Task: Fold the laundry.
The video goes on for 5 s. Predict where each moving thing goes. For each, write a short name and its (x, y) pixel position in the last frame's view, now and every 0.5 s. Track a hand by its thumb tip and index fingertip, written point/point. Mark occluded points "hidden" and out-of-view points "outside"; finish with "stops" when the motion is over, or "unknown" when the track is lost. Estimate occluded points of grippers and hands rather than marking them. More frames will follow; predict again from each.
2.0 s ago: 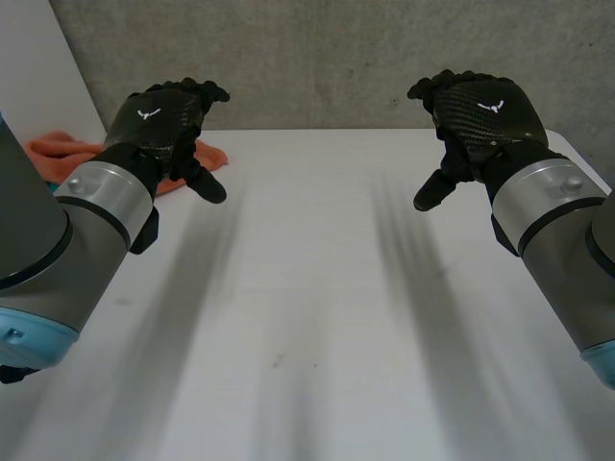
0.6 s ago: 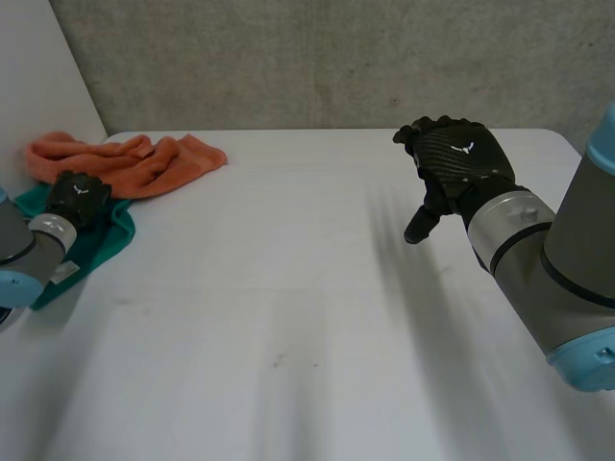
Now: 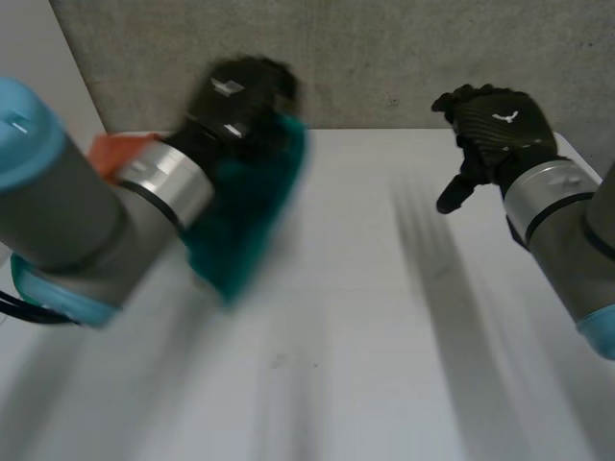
green towel: (178, 226) (221, 267) (221, 267) (221, 267) (237, 257) (310, 252) (325, 255) stops
left robot hand: (281, 134)/(291, 106) (259, 199)/(279, 96) (159, 278)/(180, 194) (162, 280)/(184, 196) (162, 278)/(184, 194) (164, 288)/(186, 207) (176, 334)/(205, 274) (175, 343)/(198, 286) (181, 313)/(195, 268) (181, 295)/(192, 275) (187, 317)/(205, 273)
right robot hand: (443, 207)/(435, 108) (450, 228)/(425, 134) (357, 350)/(331, 282) (354, 287)/(337, 226) (378, 244)/(370, 215) (509, 223)/(500, 194) (521, 255)/(507, 181) (510, 282)/(492, 207) (509, 285)/(491, 209) stops

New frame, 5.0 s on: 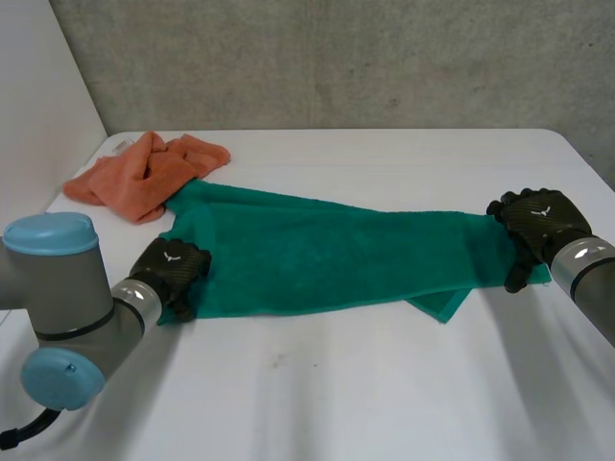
green towel: (326, 253) (327, 251) (348, 243) (345, 254) (342, 265) (341, 267) (343, 267) (339, 264) (334, 260) (332, 259) (340, 280)
left robot hand: (187, 317)/(205, 273) (183, 287)/(193, 269) (177, 220)/(186, 206) (183, 187)/(193, 173) (189, 154)/(199, 139) (210, 275)/(230, 198) (185, 285)/(196, 259) (172, 256)/(181, 240) (162, 218)/(170, 201) (154, 196)/(161, 178) (177, 227)/(185, 210)
right robot hand: (511, 288)/(490, 211) (511, 289)/(489, 213) (501, 318)/(473, 243) (481, 294)/(465, 233) (462, 271)/(456, 223) (515, 273)/(486, 216) (521, 287)/(498, 246) (537, 266)/(521, 237) (556, 236)/(546, 216) (558, 232)/(548, 216) (517, 291)/(497, 269)

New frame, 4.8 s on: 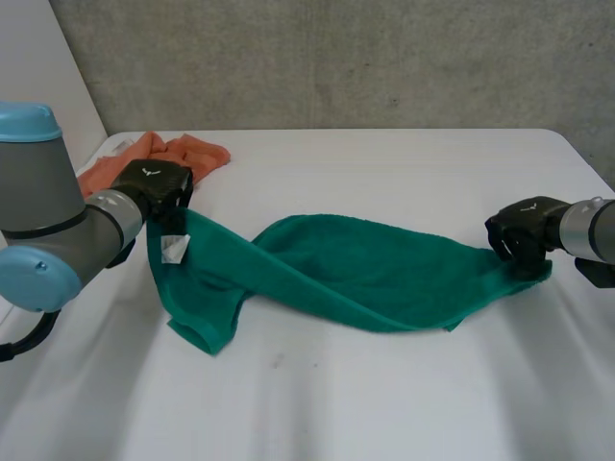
green towel: (332, 275) (353, 287) (357, 290) (356, 285) (346, 278) (341, 275) (372, 272) (362, 183) (341, 72) (350, 156) (360, 239)
left robot hand: (175, 223)/(183, 206) (180, 233)/(188, 215) (181, 234)/(189, 216) (183, 236)/(191, 218) (186, 240)/(194, 222) (189, 245)/(197, 226) (146, 236)/(157, 218) (143, 159)/(151, 141) (153, 65)/(156, 46) (168, 135)/(174, 117) (184, 205)/(192, 187)
right robot hand: (521, 272)/(504, 256) (511, 321)/(486, 288) (514, 357)/(482, 304) (518, 324)/(501, 296) (504, 286)/(488, 247) (499, 274)/(485, 245) (569, 222)/(557, 203) (559, 144)/(548, 123) (525, 63)/(514, 38) (520, 142)/(506, 120) (516, 221)/(498, 201)

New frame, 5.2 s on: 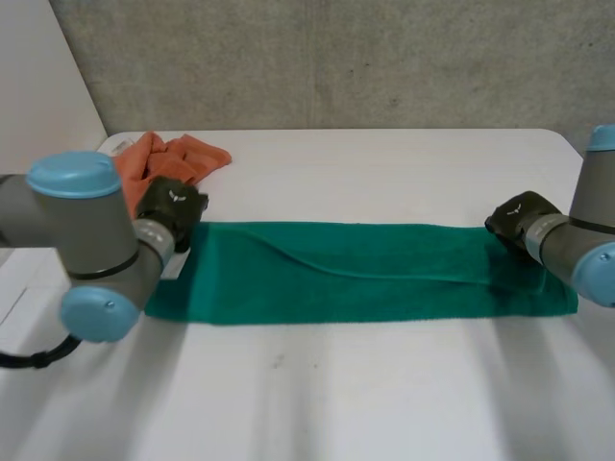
green towel: (363, 273) (365, 269) (366, 265) (367, 262) (367, 262) (367, 261) (367, 260) (372, 261) (389, 265) (365, 270) (365, 275)
left robot hand: (190, 233)/(199, 215) (203, 232)/(215, 194) (215, 230)/(231, 172) (223, 230)/(241, 161) (223, 233)/(242, 164) (223, 236)/(242, 168) (222, 238)/(241, 168) (223, 239)/(242, 168) (220, 235)/(239, 162) (214, 228)/(230, 145) (242, 242)/(264, 157)
right robot hand: (514, 253)/(495, 233) (521, 265)/(497, 227) (527, 277)/(499, 222) (524, 278)/(495, 212) (506, 261)/(482, 197) (488, 244)/(470, 182) (528, 239)/(519, 179) (576, 306)/(556, 259) (563, 279)/(553, 255) (331, 275)/(312, 254) (376, 290)/(360, 266)

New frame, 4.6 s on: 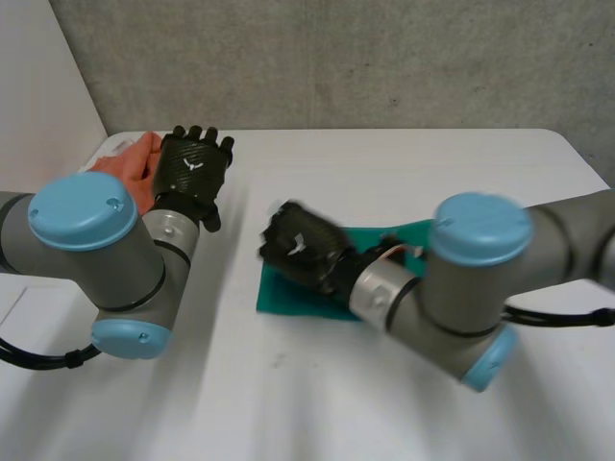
green towel: (360, 271) (366, 276) (365, 280) (354, 285) (343, 289) (343, 289) (343, 289) (336, 287) (442, 243) (548, 200) (568, 205)
left robot hand: (213, 227)/(229, 141) (249, 245)/(273, 161) (278, 267)/(306, 184) (297, 292)/(321, 210) (315, 317)/(335, 237) (292, 254)/(321, 164) (297, 271)/(355, 173) (297, 275)/(354, 178) (297, 279)/(353, 183) (297, 284)/(353, 188) (285, 254)/(332, 155)
right robot hand: (284, 274)/(264, 254) (399, 294)/(384, 269) (451, 306)/(438, 272) (410, 308)/(393, 257) (370, 310)/(348, 242) (411, 274)/(394, 196) (399, 339)/(392, 266) (373, 329)/(370, 262) (479, 269)/(480, 226) (584, 209)/(591, 190) (600, 189)/(599, 153)

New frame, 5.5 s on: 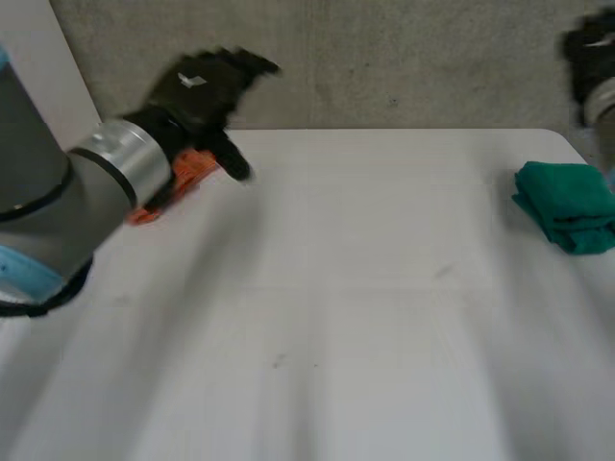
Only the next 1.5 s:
orange towel: (146, 175) (146, 175) (151, 173) (158, 169)
left robot hand: (244, 175)/(277, 69) (145, 188)/(158, 126) (145, 190)/(155, 156) (150, 166)/(159, 139)
right robot hand: (582, 119)/(565, 44) (409, 296)/(359, 219) (438, 337)/(389, 257) (464, 327)/(419, 245)

